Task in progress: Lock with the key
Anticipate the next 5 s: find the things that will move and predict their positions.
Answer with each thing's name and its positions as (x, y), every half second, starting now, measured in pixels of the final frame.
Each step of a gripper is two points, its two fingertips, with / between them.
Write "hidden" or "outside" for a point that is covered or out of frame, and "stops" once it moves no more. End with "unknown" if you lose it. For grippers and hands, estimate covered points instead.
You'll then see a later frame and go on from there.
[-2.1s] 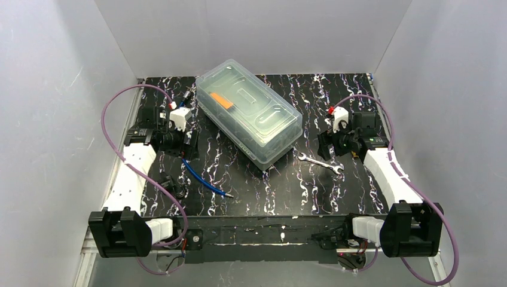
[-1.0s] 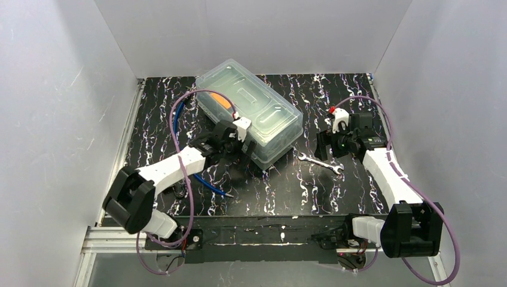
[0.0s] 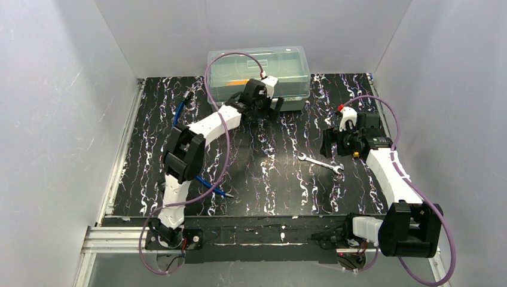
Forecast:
black padlock with key: hidden (170, 187) (170, 187) (170, 187) (172, 184) (176, 177) (181, 169) (197, 166) (226, 170) (238, 164) (243, 158)
robot's left gripper: (262, 108)/(278, 119) (202, 127)/(216, 139) (154, 175)/(173, 179) (156, 185)/(175, 186) (179, 177)/(189, 181) (176, 179)/(191, 189) (180, 177)/(188, 183) (203, 156)/(204, 168) (236, 160)/(233, 172) (241, 158)/(238, 171) (242, 155)/(240, 172)
robot's right gripper: (321, 151)/(341, 147) (317, 155)/(334, 147) (310, 162)/(327, 152) (310, 162)/(327, 152) (311, 162)/(328, 152) (311, 162)/(328, 152) (306, 148)/(323, 141) (284, 138)/(297, 136) (250, 158)/(256, 155) (242, 160)/(244, 161) (242, 160)/(243, 161)

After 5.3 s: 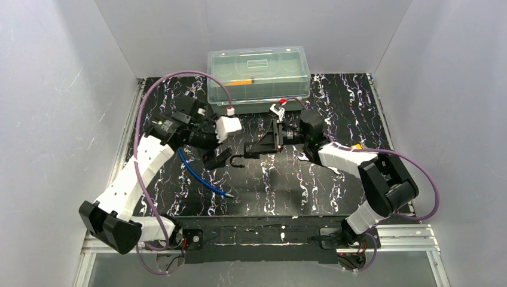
black padlock with key: (247, 154) (248, 155) (250, 156) (251, 158) (250, 154) (251, 153) (248, 149) (245, 144) (245, 143) (248, 144) (250, 145)
robot's left gripper: (223, 143)/(226, 167) (236, 159)/(236, 175) (241, 170)/(241, 171) (240, 170)/(240, 170) (238, 166)/(239, 166) (239, 165)/(239, 165) (240, 160)/(240, 160) (238, 154)/(238, 154) (240, 153)/(240, 154) (242, 156)/(243, 156) (247, 157)/(247, 157)
robot's right gripper: (251, 150)/(251, 151) (253, 151)/(252, 151) (254, 151)/(253, 151) (263, 119)/(265, 113) (267, 147)/(267, 132) (259, 157)/(254, 141) (255, 154)/(253, 148) (251, 146)/(249, 143) (251, 146)/(249, 142) (251, 150)/(249, 146) (252, 152)/(250, 149)

